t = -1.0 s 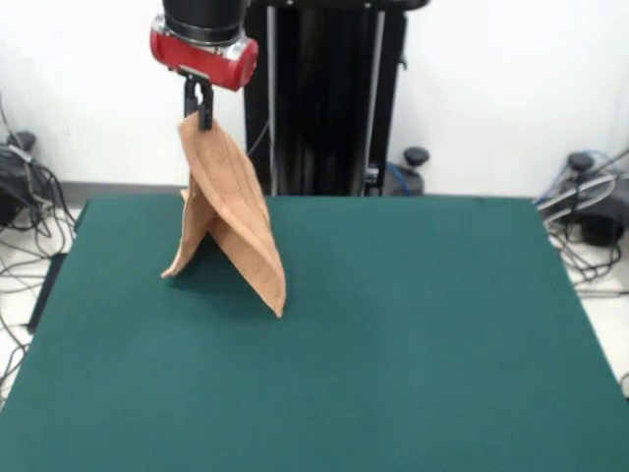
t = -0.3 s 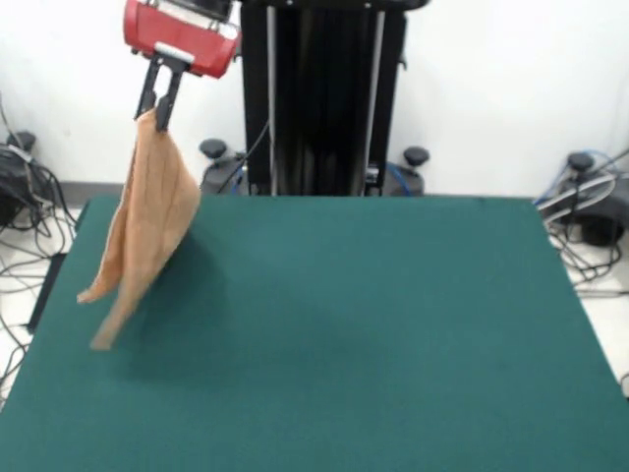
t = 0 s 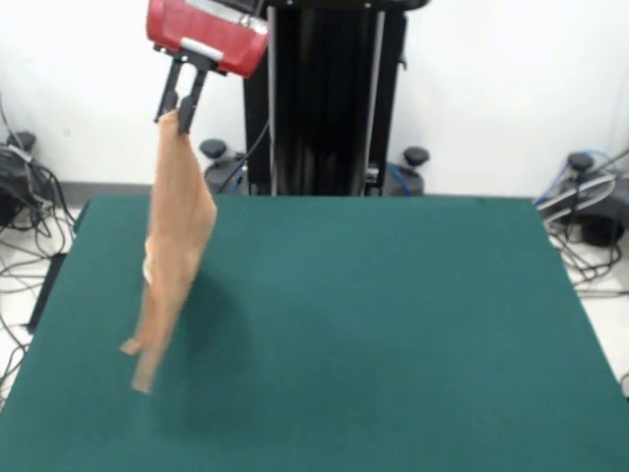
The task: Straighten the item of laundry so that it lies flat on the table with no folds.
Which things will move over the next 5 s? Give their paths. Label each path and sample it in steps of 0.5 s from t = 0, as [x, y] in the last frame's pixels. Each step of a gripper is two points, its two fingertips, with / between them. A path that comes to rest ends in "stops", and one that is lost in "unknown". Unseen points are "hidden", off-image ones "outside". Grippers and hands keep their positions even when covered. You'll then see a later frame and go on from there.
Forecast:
orange towel: [174, 238] [202, 251] [225, 267] [239, 269] [259, 259] [276, 248] [293, 257] [299, 260] [299, 261] [311, 266] [332, 269]
gripper: [176, 128]/[176, 128] [216, 126]/[216, 126] [212, 147]/[212, 147] [232, 150]/[232, 150] [289, 141]/[289, 141] [309, 114]/[309, 114] [314, 120]/[314, 120] [320, 124]/[320, 124] [286, 139]/[286, 139] [315, 147]/[315, 147] [381, 141]/[381, 141]

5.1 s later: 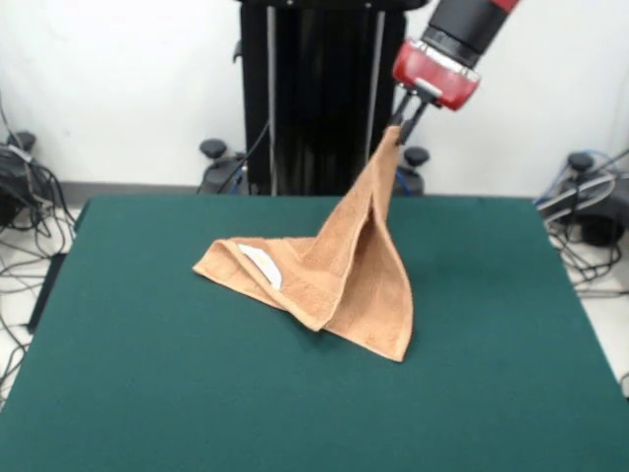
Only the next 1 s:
gripper: [381, 141]/[381, 141] [385, 147]/[382, 145] [383, 156]/[357, 140]

